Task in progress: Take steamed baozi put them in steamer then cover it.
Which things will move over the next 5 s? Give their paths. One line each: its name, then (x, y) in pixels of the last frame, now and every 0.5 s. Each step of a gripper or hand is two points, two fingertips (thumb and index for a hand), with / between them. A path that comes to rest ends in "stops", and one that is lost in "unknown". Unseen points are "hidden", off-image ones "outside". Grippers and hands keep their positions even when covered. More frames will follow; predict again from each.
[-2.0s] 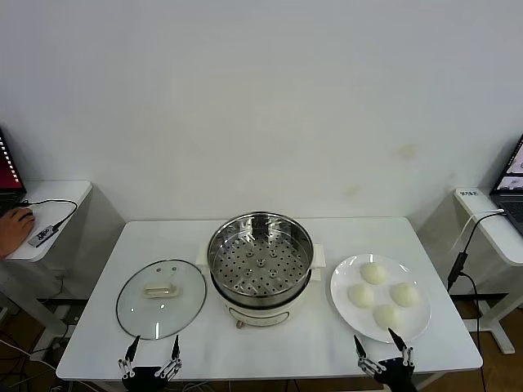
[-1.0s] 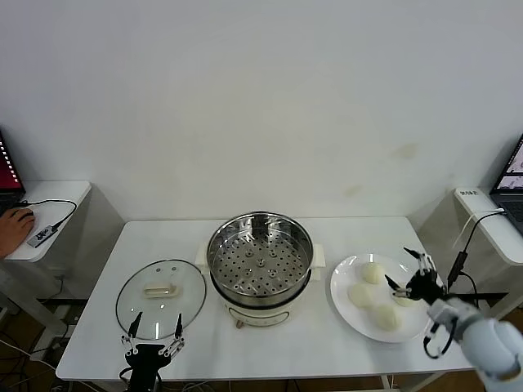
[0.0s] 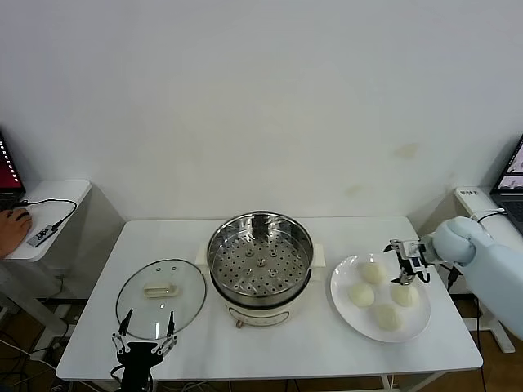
white baozi: (373, 273) (373, 273) (375, 263) (376, 254) (372, 235) (321, 197) (272, 222) (266, 227) (260, 231) (256, 234) (256, 234)
human hand: (0, 218)/(12, 211) (0, 218)/(12, 211) (1, 218)/(16, 210) (3, 218)/(19, 208) (3, 218)/(20, 209) (3, 218)/(20, 209) (3, 218)/(20, 209) (3, 218)/(21, 208) (3, 217)/(23, 207) (3, 217)/(24, 206) outside
robot's left gripper: (133, 308)/(172, 310) (125, 306)/(166, 308) (124, 305)/(164, 307) (124, 303)/(165, 306) (130, 299)/(170, 302) (126, 297)/(166, 299) (119, 291)/(161, 294) (118, 290)/(160, 292) (118, 290)/(161, 293) (117, 288)/(160, 290) (112, 284)/(155, 287)
robot's right gripper: (383, 257)/(389, 284) (374, 259)/(380, 284) (373, 265)/(378, 284) (375, 258)/(379, 274) (360, 210)/(364, 228) (296, 195)/(305, 214) (262, 220)/(276, 234) (253, 229)/(269, 238) (246, 229)/(268, 240) (259, 207)/(282, 226) (318, 204)/(332, 234)

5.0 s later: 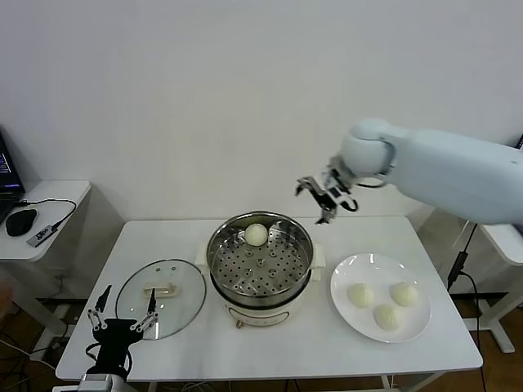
white baozi: (360, 295) (360, 295) (360, 295) (360, 295) (360, 294) (355, 281) (340, 249) (326, 217) (270, 234) (244, 245) (238, 253)
robot's left gripper: (112, 284)/(155, 287) (118, 287)/(158, 291) (117, 291)/(157, 295) (117, 294)/(157, 299) (118, 294)/(158, 299) (118, 294)/(158, 298) (119, 290)/(159, 295) stops
robot's right gripper: (318, 204)/(332, 234) (358, 246)/(369, 276) (362, 269)/(373, 298) (357, 280)/(368, 307) (356, 285)/(364, 309) (358, 281)/(364, 299) (356, 244)/(362, 263) (306, 210)/(312, 230) (252, 228)/(256, 249) (234, 247)/(238, 267) (234, 244)/(238, 272)

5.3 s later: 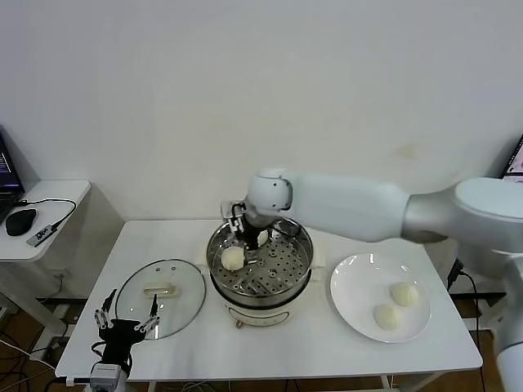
white baozi: (387, 317) (387, 317) (387, 317) (387, 317) (387, 317) (387, 316) (388, 297) (382, 246) (325, 225) (281, 250) (266, 268)
human hand: outside outside (0, 231)/(9, 228) (0, 220)/(12, 211) stops
robot's left gripper: (117, 287)/(157, 292) (118, 288)/(158, 294) (121, 291)/(160, 297) stops
robot's right gripper: (245, 232)/(253, 261) (308, 227)/(320, 258) (367, 260)/(382, 290) (383, 291)/(399, 322) (386, 302)/(401, 332) (384, 307)/(393, 328) (388, 290)/(395, 308) (379, 231)/(384, 250) (313, 213)/(321, 232) (270, 248)/(283, 265) (252, 265)/(269, 279)

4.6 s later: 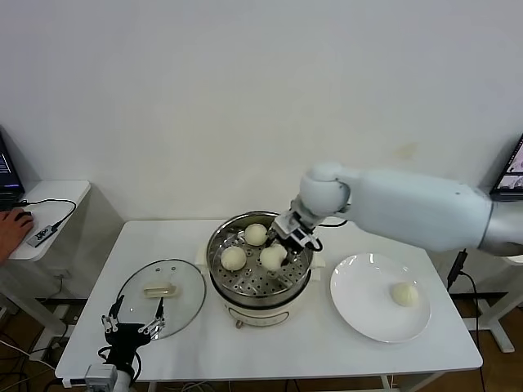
white baozi: (274, 257) (264, 271) (260, 277) stops
white baozi: (404, 294) (404, 294) (404, 294) (404, 294) (404, 294) (404, 294) (404, 294) (404, 294) (404, 294) (406, 278) (354, 234)
robot's left gripper: (125, 294)/(163, 296) (123, 294)/(162, 295) (124, 294)/(163, 295) (124, 291)/(163, 293) (124, 286)/(163, 290) (129, 284)/(167, 289) (127, 286)/(165, 291) (126, 288)/(164, 292) (126, 287)/(164, 292) (127, 286)/(165, 291) (130, 286)/(168, 290)
robot's right gripper: (266, 253)/(280, 269) (251, 267)/(268, 280) (250, 273)/(271, 284) (254, 253)/(282, 271) (303, 215)/(320, 243) (375, 248)/(384, 278) (407, 272)/(415, 302) (407, 279)/(413, 307) (406, 286)/(410, 305) (405, 268)/(409, 287) (359, 213)/(363, 234)

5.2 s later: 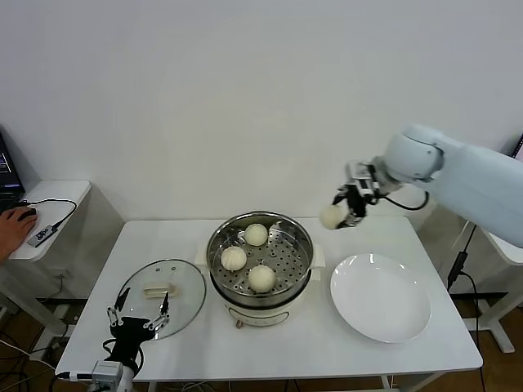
white baozi: (333, 216) (284, 234) (280, 249) (280, 252) stops
robot's left gripper: (130, 286)/(168, 291) (126, 285)/(165, 289) (125, 285)/(164, 289) (125, 287)/(164, 291) (122, 285)/(161, 289) (123, 286)/(161, 289) (114, 284)/(151, 294) (131, 283)/(146, 303) (141, 274)/(148, 295) (153, 265)/(157, 285) (155, 259)/(160, 279)
robot's right gripper: (330, 208)/(334, 229) (286, 227)/(288, 248) (281, 242)/(283, 262) (283, 237)/(287, 263) (276, 217)/(275, 248) (288, 196)/(270, 223) (362, 206)/(331, 218) (433, 251)/(396, 252) (453, 272)/(414, 269) (456, 280)/(417, 276) (455, 282)/(415, 279)

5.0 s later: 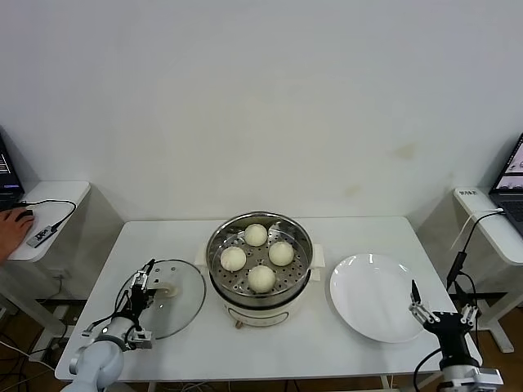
glass lid with cream handle: (161, 299) (159, 297) (141, 287) (130, 275) (164, 261) (213, 254) (244, 248) (259, 252) stops
robot's left gripper: (155, 259)/(160, 279) (156, 266)/(159, 275) (150, 265)/(151, 266) (120, 243)/(121, 245) (151, 225)/(152, 227) (207, 221)/(208, 223) (243, 213)/(243, 215) (257, 218)/(258, 220) (258, 221)/(258, 224) (260, 222)/(260, 225) (256, 219)/(260, 238)
robot's right gripper: (455, 281)/(415, 278) (450, 281)/(410, 279) (446, 278)/(406, 277) (434, 279)/(395, 280) (430, 281)/(391, 283) (418, 287)/(381, 292) (408, 291)/(372, 297) (404, 293)/(368, 299) (402, 295)/(367, 301) stops

